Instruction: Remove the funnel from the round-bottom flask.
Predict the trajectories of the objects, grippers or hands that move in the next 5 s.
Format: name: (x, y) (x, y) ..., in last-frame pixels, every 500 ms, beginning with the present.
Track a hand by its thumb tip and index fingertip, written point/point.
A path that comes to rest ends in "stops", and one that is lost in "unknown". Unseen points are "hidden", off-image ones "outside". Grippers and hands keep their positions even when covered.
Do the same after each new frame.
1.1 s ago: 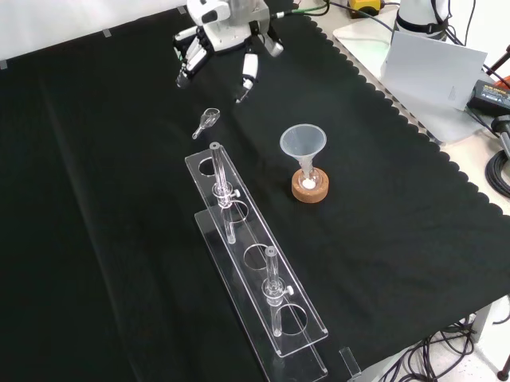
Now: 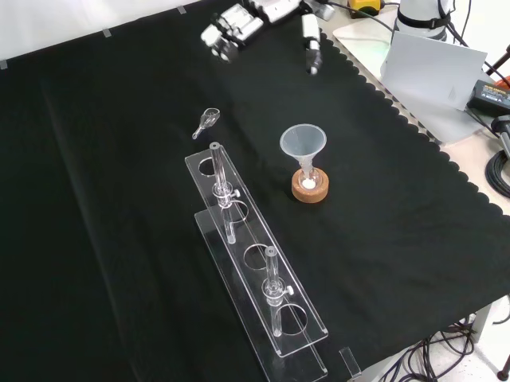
white five-fingered robot hand: (313, 72)/(229, 60) (355, 78)/(270, 77) (367, 96)/(283, 100) (364, 112)/(282, 118) (357, 131)/(279, 139) (355, 141)/(278, 152) (353, 149)/(278, 161) (351, 153)/(277, 166) (349, 153)/(277, 165) stops

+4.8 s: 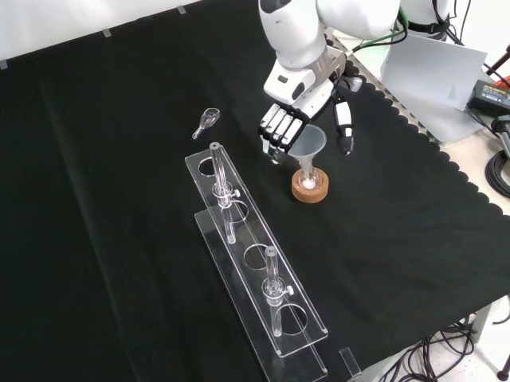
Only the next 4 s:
translucent plastic funnel: (304, 147) (305, 147) (306, 147) (308, 146) (309, 146) (312, 142) (313, 141) stops
white five-fingered robot hand: (347, 153)/(277, 162) (344, 152)/(278, 162) (342, 152)/(280, 162) (341, 151)/(281, 161) (342, 150)/(283, 161) (342, 149)/(284, 154) (344, 146)/(287, 151) (346, 143)/(290, 150) (347, 141)/(292, 149)

